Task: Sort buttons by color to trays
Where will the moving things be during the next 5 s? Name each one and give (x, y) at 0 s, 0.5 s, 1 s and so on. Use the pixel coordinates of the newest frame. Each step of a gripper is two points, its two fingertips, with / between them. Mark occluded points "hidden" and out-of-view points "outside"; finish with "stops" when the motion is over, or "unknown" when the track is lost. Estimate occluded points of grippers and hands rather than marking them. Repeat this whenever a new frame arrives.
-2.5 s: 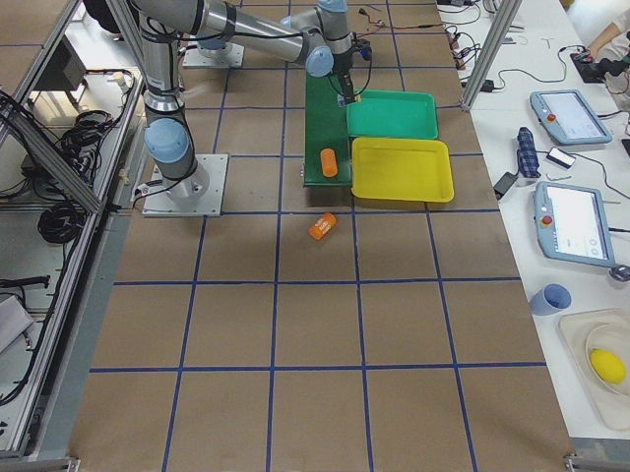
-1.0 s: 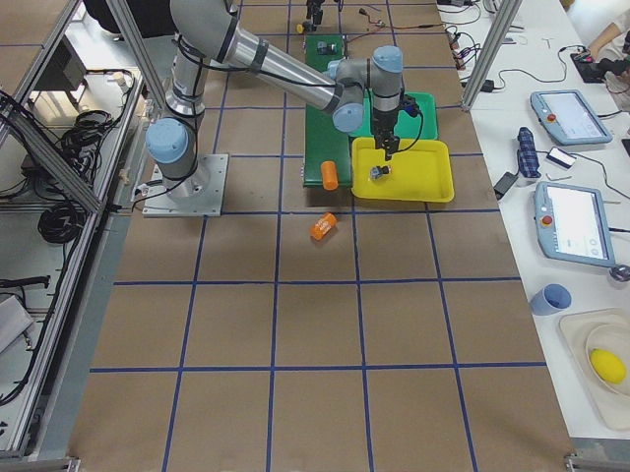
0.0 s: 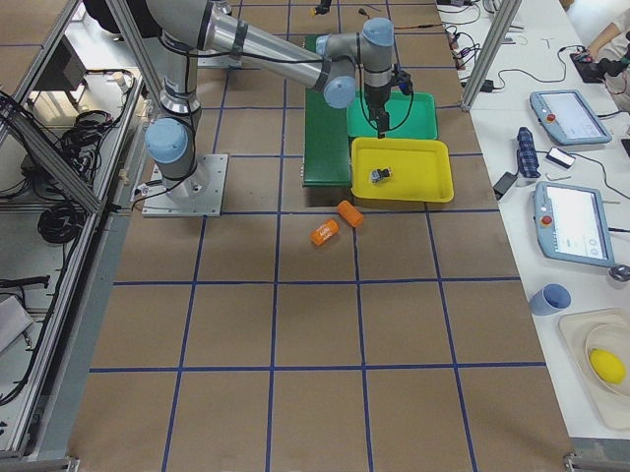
green push button: hidden hidden hidden (333, 92) (333, 96) (333, 98) (333, 99) (348, 100) (364, 100) (372, 108) (378, 119)
robot's left gripper: (322, 9)/(323, 15) (338, 8)/(337, 14) (339, 22)/(337, 27) (337, 31)/(335, 37) (341, 17)/(338, 28) outside outside outside stops
robot's right gripper: (373, 120)/(381, 137) (350, 80)/(353, 98) (331, 70)/(331, 86) (334, 74)/(333, 90) (339, 84)/(339, 98) (336, 94)/(337, 107) (336, 99)/(337, 105) (347, 96)/(348, 102) (367, 98)/(368, 104) (380, 104)/(381, 110) (369, 86)/(371, 104)

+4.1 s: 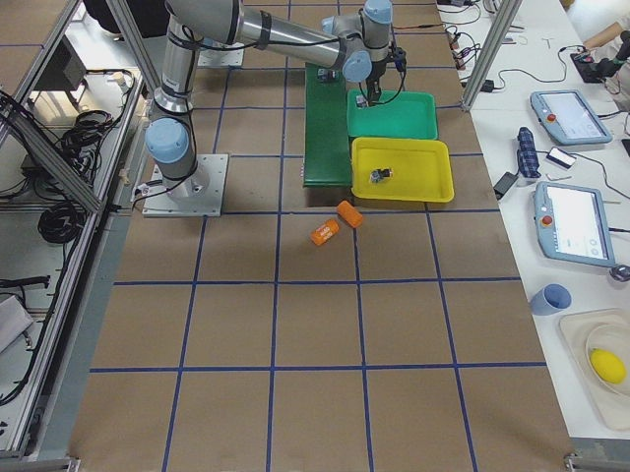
green push button: (367, 100) (373, 111) (379, 120) stops
green push button: (328, 75) (328, 77) (328, 79) (328, 82) (328, 84) (328, 87) (328, 90) (329, 93) (329, 94) (334, 97) (345, 102)
robot's right gripper: (370, 100)/(372, 106) (379, 101)/(382, 111) (364, 81)/(365, 99) (336, 72)/(335, 89) (318, 78)/(316, 94) (321, 80)/(318, 95) (323, 81)/(321, 96) (326, 90)/(325, 103) (327, 95)/(326, 104) (330, 95)/(330, 102) (342, 97)/(343, 104)

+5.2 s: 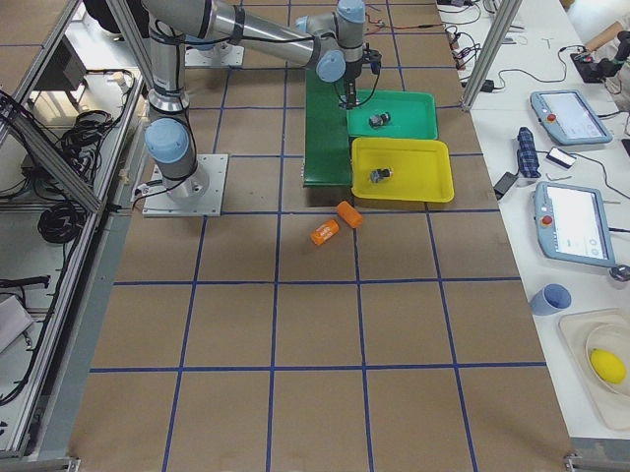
green push button: (349, 103) (358, 112) (367, 120) (373, 127) stops
robot's right gripper: (349, 102)/(350, 109) (366, 110)/(368, 117) (371, 117)/(374, 124) (373, 115)/(378, 129) (363, 93)/(367, 110) (343, 72)/(344, 88) (335, 72)/(336, 87) (337, 77)/(341, 90) (338, 85)/(344, 97) (336, 96)/(341, 104) (334, 90)/(338, 96)

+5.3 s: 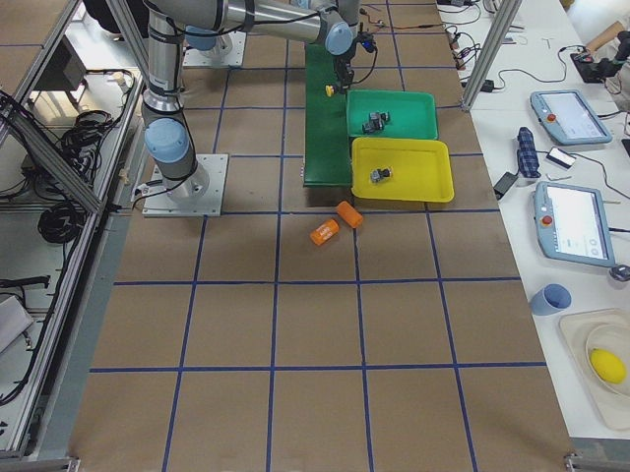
yellow push button: (336, 88) (354, 111) (368, 137) (376, 150) (379, 152) stops
robot's right gripper: (340, 89)/(343, 94) (357, 109)/(362, 115) (372, 137)/(377, 144) (378, 150)/(384, 157) (379, 142)/(385, 152) (378, 132)/(389, 150) (365, 118)/(376, 136) (339, 89)/(348, 107) (319, 67)/(326, 86) (315, 60)/(321, 78) (313, 49)/(318, 69)

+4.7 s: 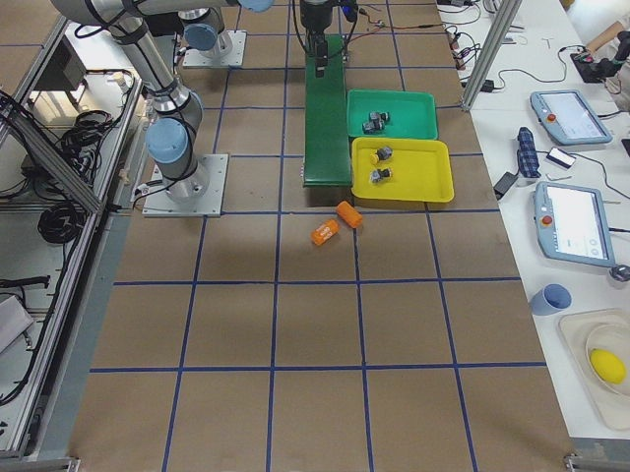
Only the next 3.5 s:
robot's right gripper: (314, 58)/(320, 76) (313, 48)/(317, 68) (313, 50)/(318, 71) (317, 55)/(322, 76) (325, 57)/(331, 77) stops

